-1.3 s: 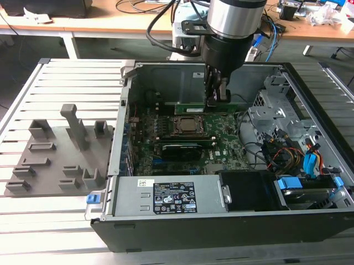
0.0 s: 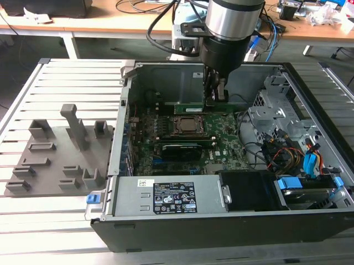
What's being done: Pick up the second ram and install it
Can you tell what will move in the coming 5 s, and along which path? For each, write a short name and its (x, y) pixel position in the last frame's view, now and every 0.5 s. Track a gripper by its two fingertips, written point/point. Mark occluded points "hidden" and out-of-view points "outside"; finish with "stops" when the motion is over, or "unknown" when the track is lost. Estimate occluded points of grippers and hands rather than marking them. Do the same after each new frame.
green RAM stick: (205, 109) (202, 110) (200, 111) (197, 112) (196, 113) (196, 115) (195, 116) (194, 117) (193, 119) stops
gripper: (204, 114)/(205, 115) (199, 115)/(199, 116) (197, 117)/(197, 118) (197, 118)/(197, 119) (196, 119)/(197, 120) (196, 120)/(196, 121) (196, 121)/(196, 122) (195, 123)/(196, 124) (194, 125)/(194, 126) stops

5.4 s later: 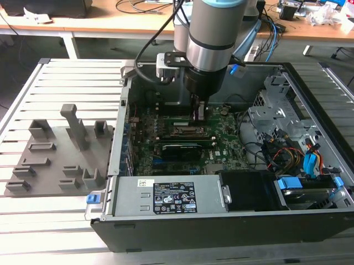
green RAM stick: (190, 123) (190, 125) (189, 128) (188, 131) (187, 133) (187, 135) stops
gripper: (192, 128)/(192, 129) (191, 130)/(191, 131) (191, 133)/(191, 134) (190, 135)/(190, 137) (188, 138)/(188, 139) (188, 140)/(188, 141) stops

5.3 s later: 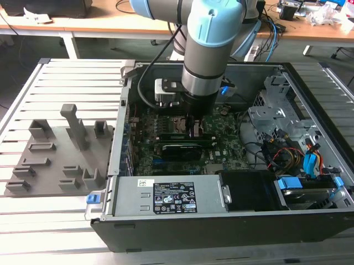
gripper: (188, 141)/(188, 143) (188, 142)/(188, 143) (188, 140)/(188, 143) (188, 132)/(189, 136) (189, 129)/(189, 129) (189, 129)/(189, 129) (195, 129)/(195, 129) (201, 132)/(201, 132) (206, 137)/(206, 138) (206, 137)/(206, 137) (200, 137)/(200, 137)

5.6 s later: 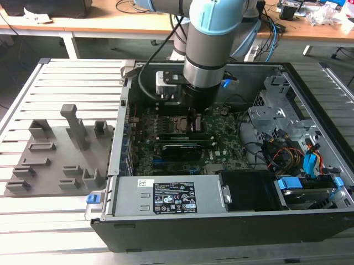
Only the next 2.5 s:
gripper: (189, 137)/(189, 137) (175, 138)/(175, 138) (173, 138)/(173, 139) (173, 139)/(173, 139) (180, 137)/(180, 137) (186, 134)/(186, 134)

